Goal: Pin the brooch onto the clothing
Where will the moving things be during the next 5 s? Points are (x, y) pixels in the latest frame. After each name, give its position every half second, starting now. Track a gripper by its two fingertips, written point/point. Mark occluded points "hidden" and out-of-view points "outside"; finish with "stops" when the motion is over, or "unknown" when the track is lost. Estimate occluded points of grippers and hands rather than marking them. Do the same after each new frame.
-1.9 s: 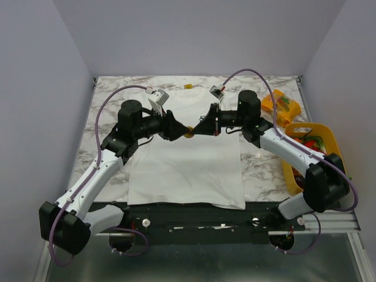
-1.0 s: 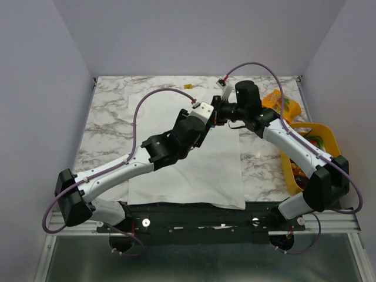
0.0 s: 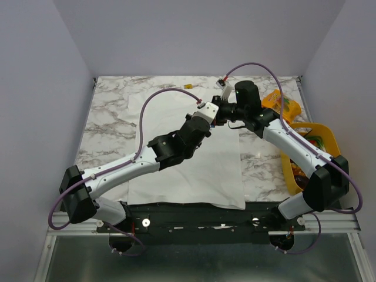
round brooch: hidden hidden (179, 120) (193, 128) (194, 131) (196, 132) (196, 135) (195, 135) (194, 135) (195, 133) (197, 132)
robot's left gripper: (196, 124)/(196, 124) (184, 124)/(184, 124) (177, 126)/(177, 126) (189, 133)/(189, 133) (190, 136)/(190, 136) (191, 136)/(193, 138) (189, 131)/(196, 137) (192, 133)/(195, 136) (193, 137)/(193, 137) stops
robot's right gripper: (196, 122)/(196, 122) (192, 122)/(197, 122) (195, 125)/(202, 119) (195, 129)/(196, 119) (196, 126)/(196, 126) (196, 127)/(196, 127) (196, 128)/(196, 128) (196, 129)/(196, 129) (196, 129)/(196, 129) (196, 134)/(195, 131) (196, 134)/(196, 134)

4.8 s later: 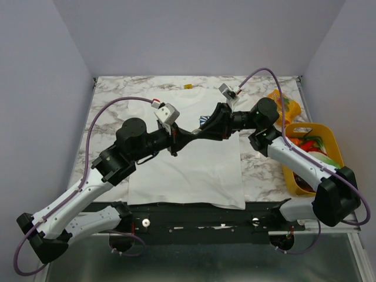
round brooch: (197, 133) (198, 131) (199, 129) (200, 129) (200, 128) (197, 124) hidden hidden hidden hidden hidden
robot's left gripper: (196, 136)/(196, 136) (195, 136)/(197, 138) (192, 137)/(196, 141) (188, 127)/(194, 134) (197, 127)/(199, 130) (194, 126)/(194, 126) (177, 114)/(177, 114) (169, 114)/(169, 114) (161, 113)/(161, 113) (159, 109)/(159, 109) (158, 107)/(158, 107)
robot's right gripper: (196, 135)/(195, 132) (197, 135)/(197, 135) (200, 129)/(200, 129) (201, 128)/(201, 128) (201, 128)/(201, 128) (203, 133)/(200, 120) (206, 129)/(210, 117) (213, 130)/(226, 126) (216, 134)/(231, 132) (216, 136)/(232, 134) (217, 140)/(232, 137)

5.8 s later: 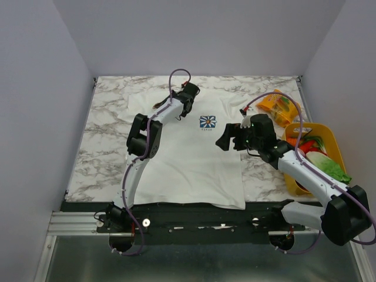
round brooch: (156, 106) (157, 111) (165, 113) (169, 113) hidden hidden hidden hidden (179, 104) (181, 103) (182, 102)
white T-shirt: (187, 146) (187, 146) (187, 146) (190, 146) (191, 146) (192, 147) (193, 149) (193, 150) stops
robot's left gripper: (155, 107)/(155, 107) (157, 112)/(157, 112) (165, 115)/(165, 115) (173, 114)/(173, 114) (176, 113)/(176, 113) (178, 115)/(178, 115) (175, 107)/(175, 107) (176, 108)/(176, 108) (178, 105)/(178, 105) stops
robot's right gripper: (217, 142)/(233, 140) (217, 142)/(233, 140) (218, 142)/(233, 140) (218, 142)/(234, 140) (217, 141)/(232, 140) (205, 132)/(219, 131) (194, 122)/(206, 123) (189, 116)/(197, 117) (186, 109)/(190, 110) (184, 110)/(187, 111) (183, 110)/(186, 111)

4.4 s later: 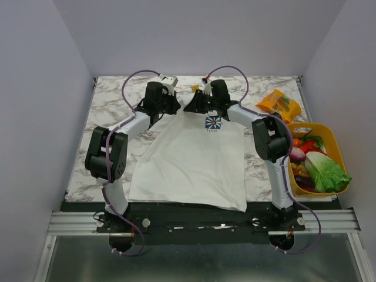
round brooch: (181, 103) (182, 103) (184, 101) (185, 99) (183, 100) (186, 106) (188, 108) stops
robot's left gripper: (180, 106)/(180, 106) (181, 105)/(181, 105) (183, 102)/(183, 102) (182, 100)/(182, 100) (181, 102)/(181, 102) (184, 108)/(184, 108) (186, 110)/(186, 110) stops
robot's right gripper: (184, 110)/(187, 111) (183, 110)/(186, 111) (182, 111)/(185, 112) (184, 114)/(188, 114) (191, 112)/(199, 105) (194, 112)/(197, 101) (194, 113)/(194, 103) (193, 114)/(193, 105) (191, 114)/(190, 108) stops

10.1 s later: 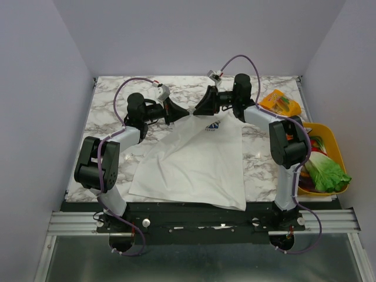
robot's right gripper: (194, 114)/(193, 111) (191, 112)/(190, 111) (190, 110)/(190, 109) (188, 109)/(189, 109) (188, 108)/(189, 107) (188, 107)/(189, 106) (189, 108)/(190, 106) (189, 107)/(191, 106) (190, 108)/(193, 105) (191, 112)/(196, 104) (190, 112)/(191, 105)

